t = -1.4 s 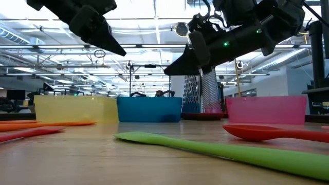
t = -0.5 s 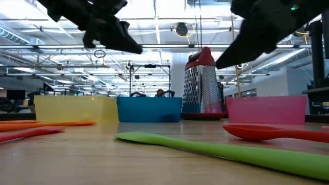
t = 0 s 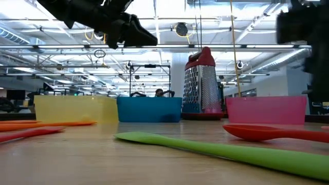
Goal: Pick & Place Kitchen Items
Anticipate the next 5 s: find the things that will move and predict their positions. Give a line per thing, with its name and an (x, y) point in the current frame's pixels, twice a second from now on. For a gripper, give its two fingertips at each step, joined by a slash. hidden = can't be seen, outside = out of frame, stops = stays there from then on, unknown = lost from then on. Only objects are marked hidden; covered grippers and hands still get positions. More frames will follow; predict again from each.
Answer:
pink spatula: (326, 128) (326, 128) (326, 128) (326, 128) (323, 126) (312, 120) (290, 110) (280, 108) (274, 107) (267, 106) hidden
pink plastic bin: (266, 110) (266, 110) (266, 110) (266, 110) (266, 110) (266, 110) (266, 110) (267, 110) (268, 110) (269, 110) (274, 110)
robot's left gripper: (157, 40)/(156, 43) (157, 40)/(156, 43) (155, 45)/(154, 47) (154, 46)/(154, 47) stops
robot's right gripper: (314, 93)/(310, 103) outside outside outside outside (298, 123)/(297, 123) (266, 113)/(266, 112) (240, 77)/(241, 77) (242, 71)/(244, 71) (249, 101)/(251, 101) (251, 113)/(254, 112)

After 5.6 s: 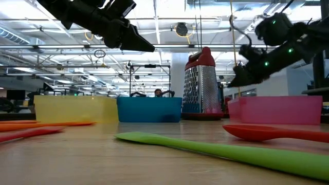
teal spatula: hidden hidden hidden hidden hidden hidden hidden (311, 111) (301, 125) (274, 128) (266, 127)
robot's left gripper: (153, 48)/(153, 49) (153, 48)/(153, 48) (155, 44)/(156, 42) (158, 33)/(159, 32) (160, 22)/(161, 23) (161, 18)/(162, 19) (161, 19)/(162, 20) (161, 20)/(161, 21) (161, 23)/(161, 25) (160, 25)/(161, 26) (160, 28)/(160, 29)
robot's right gripper: (226, 89)/(230, 88) (218, 54)/(220, 55) (221, 47)/(222, 50) outside outside outside outside outside outside (303, 130)/(306, 131) (306, 164)/(308, 161)

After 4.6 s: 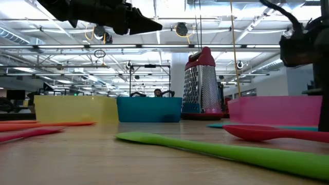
teal spatula: (268, 127) (265, 127) (261, 127) (256, 126) (252, 119) (249, 109) (245, 90) (243, 70) hidden hidden hidden
robot's left gripper: (160, 26)/(160, 27) (160, 29)/(160, 29) (159, 33)/(159, 31) stops
robot's right gripper: (308, 139)/(311, 140) (308, 169)/(310, 166) (296, 165)/(297, 159) (265, 151)/(267, 149) (261, 151)/(263, 149) (257, 142)/(258, 141) (234, 87)/(235, 87) (248, 83)/(250, 83) (263, 115)/(266, 115) (255, 116)/(262, 115) (226, 79)/(231, 79)

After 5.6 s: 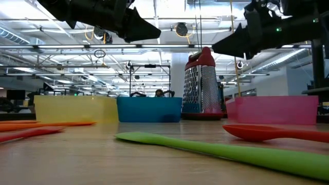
red spoon: (288, 134) (288, 134) (288, 134) (288, 134) (287, 133) (275, 131) (252, 119) (198, 77) (177, 69) (167, 82) (161, 90)
robot's left gripper: (158, 35)/(159, 32) (158, 33)/(159, 30) (153, 35)/(151, 31) (148, 34)/(144, 29) (148, 34)/(144, 29) (148, 34)/(144, 29) (148, 34)/(144, 29) (149, 32)/(146, 27) (151, 27)/(147, 23) (154, 18)/(151, 15) (152, 24)/(148, 22)
robot's right gripper: (209, 51)/(211, 54) (196, 51)/(197, 55) (189, 40)/(190, 48) (244, 97)/(239, 111) (322, 144)/(306, 153) (273, 168)/(264, 164) (230, 136)/(230, 135) (173, 74)/(174, 74) (169, 65)/(170, 65) (154, 67)/(155, 68) (156, 94)/(157, 94)

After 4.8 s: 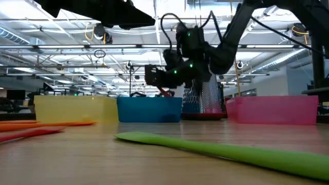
blue plastic bin: (149, 109) (156, 109) (159, 109) (161, 109) stops
robot's left gripper: (153, 21)/(149, 19) (152, 26)/(147, 24) (150, 30)/(146, 25) (146, 25)/(141, 19) (111, 76)/(107, 70) (77, 97)/(78, 96) (58, 109)/(59, 111) (44, 130)/(49, 133) (42, 128)/(43, 128) (52, 121)/(52, 121) (48, 125)/(49, 125)
robot's right gripper: (154, 85)/(155, 86) (159, 101)/(161, 101) (161, 103)/(164, 103) (160, 101)/(165, 102) (152, 87)/(158, 88) (142, 68)/(147, 69) (134, 66)/(140, 67) (133, 65)/(138, 66) (111, 57)/(114, 62) (118, 91)/(123, 98) (117, 95)/(121, 101)

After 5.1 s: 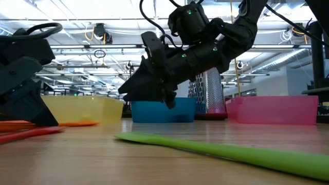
orange spoon: (46, 125) (45, 125) (45, 125) (45, 124) (45, 125) (55, 125) (66, 125) (76, 124) (81, 124) (87, 124) (90, 123)
red spatula: (28, 134) (28, 134) (28, 134) (29, 133) (28, 134) (29, 133) (31, 133) (32, 133) (36, 133) (41, 134) (44, 134)
robot's left gripper: (47, 125)/(49, 126) (36, 99)/(38, 99) (18, 125)/(19, 125) (10, 124)/(9, 125) (6, 132)/(6, 133) (17, 128)/(17, 128) (39, 124)/(39, 125) (51, 123)/(52, 124) (65, 123)/(66, 124) (82, 121)/(83, 123) (80, 123)/(81, 126)
robot's right gripper: (116, 94)/(121, 101) (116, 94)/(121, 101) (116, 94)/(121, 101) (116, 94)/(121, 101) (116, 93)/(121, 100) (115, 95)/(120, 102) (113, 107)/(118, 115) (124, 109)/(129, 117) (135, 115)/(142, 121) (135, 119)/(142, 125) (141, 121)/(147, 126)

